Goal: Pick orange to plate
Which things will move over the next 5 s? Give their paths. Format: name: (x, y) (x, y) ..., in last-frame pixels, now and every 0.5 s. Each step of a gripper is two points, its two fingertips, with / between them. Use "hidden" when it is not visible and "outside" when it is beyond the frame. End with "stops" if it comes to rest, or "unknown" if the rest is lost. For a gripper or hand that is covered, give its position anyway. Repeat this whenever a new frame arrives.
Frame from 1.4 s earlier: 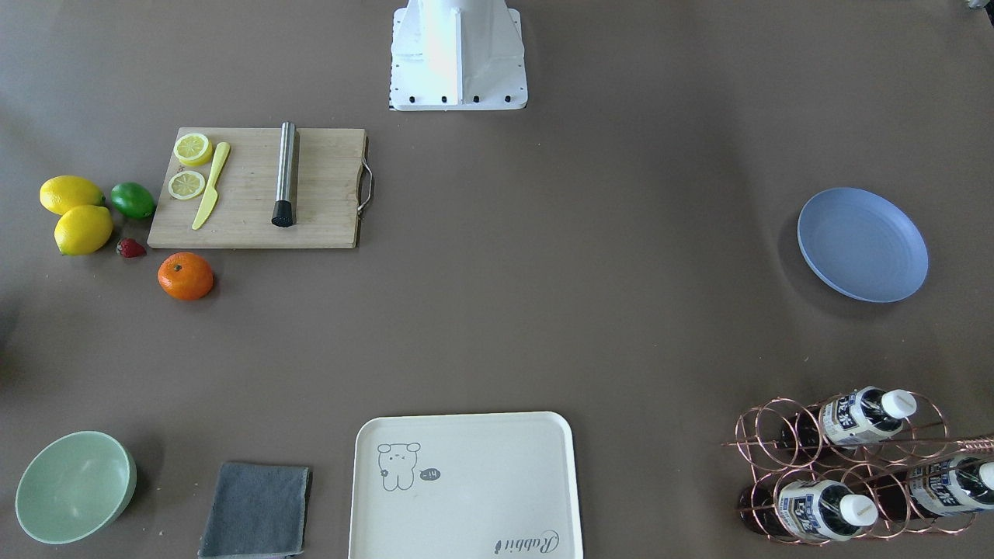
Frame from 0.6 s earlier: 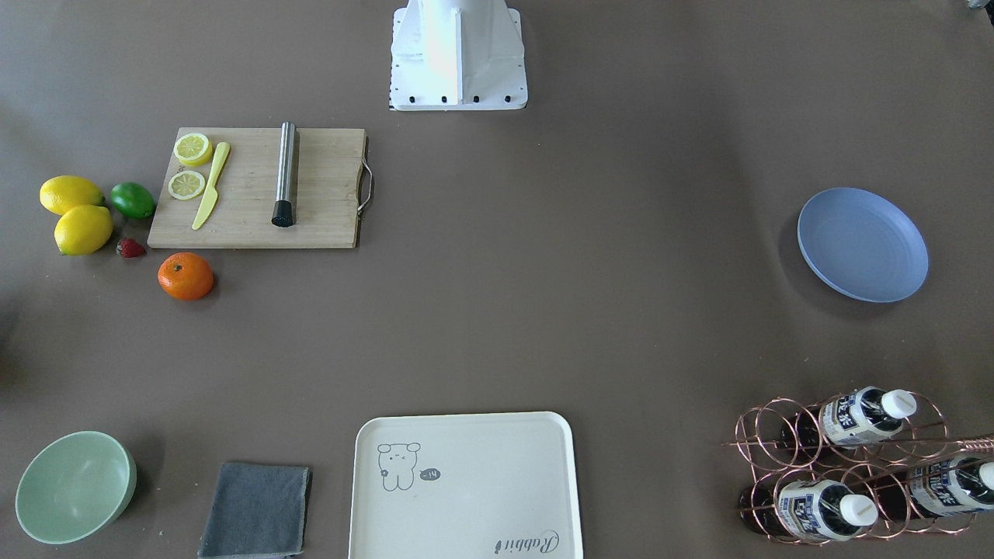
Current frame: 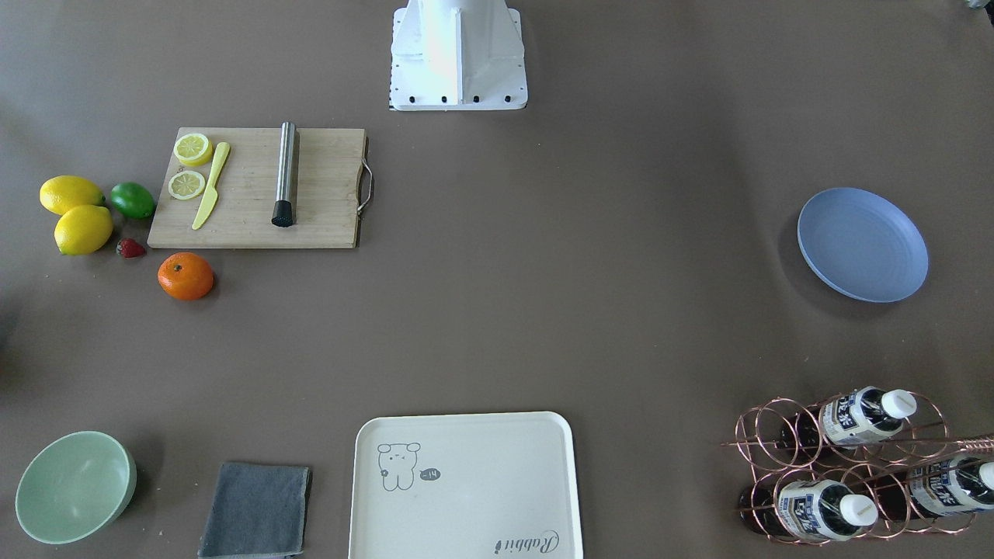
robot's left gripper: outside outside outside outside outside outside outside outside/(967, 221) (987, 255)/(937, 242) (963, 259)/(916, 246) (944, 259)/(907, 248)

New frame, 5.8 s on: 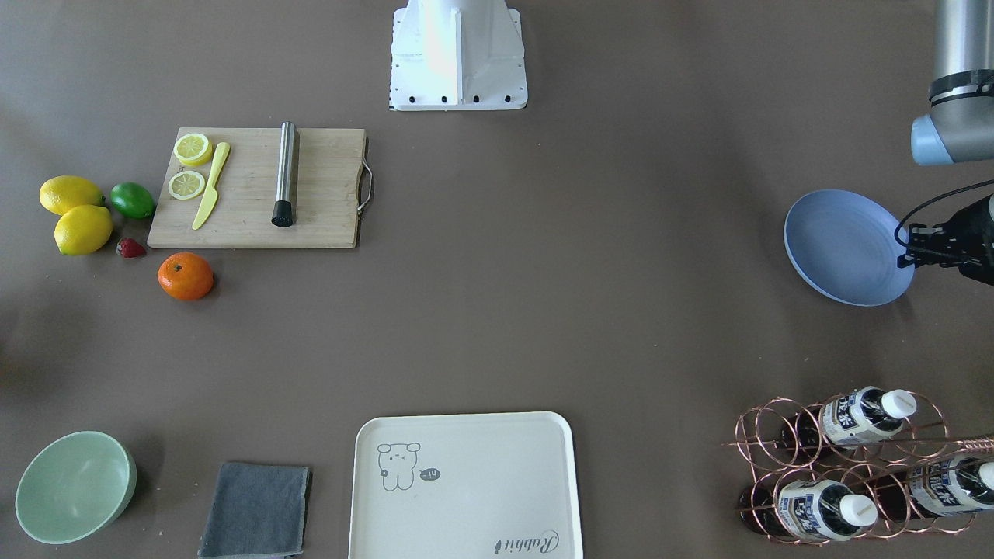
blue plate: (850, 247) (784, 255) (691, 250) (581, 238) (472, 225) (453, 224) stops
orange: (185, 276) (185, 276) (185, 276) (185, 276) (185, 276) (185, 276) (186, 276) (189, 276) (235, 270) (321, 250) (413, 220)
robot's left gripper: (906, 263)/(901, 262) (867, 269)/(865, 268) (717, 237)/(715, 237) (576, 215)/(574, 215) (522, 213)/(520, 213) (516, 211)/(512, 211) (529, 211)/(502, 210) (539, 209)/(495, 208) (547, 215)/(502, 214) (649, 251)/(602, 247) (744, 280)/(694, 275)
robot's right gripper: outside outside (32, 257)/outside (129, 266)/(68, 288) (181, 265)/(124, 286) (201, 264)/(145, 284) (209, 266)/(153, 286) (209, 268)/(158, 286) (233, 265)/(189, 281) (369, 235)/(327, 249) (461, 201)/(420, 212)

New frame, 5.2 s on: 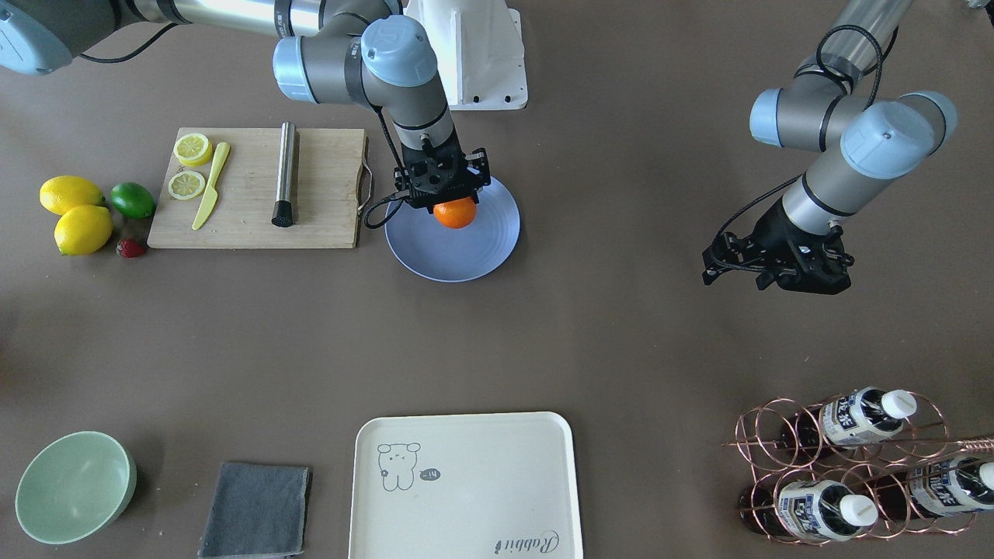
robot's left gripper: (754, 285)/(705, 280) (757, 286)/(707, 281) (759, 287)/(709, 282) (829, 289)/(778, 283) (961, 261)/(910, 253) outside/(963, 233) outside outside outside outside outside
robot's right gripper: (473, 202)/(433, 212) (471, 216)/(431, 224) (472, 217)/(422, 227) (432, 220)/(377, 229) (246, 245)/(181, 255) outside outside outside outside stops

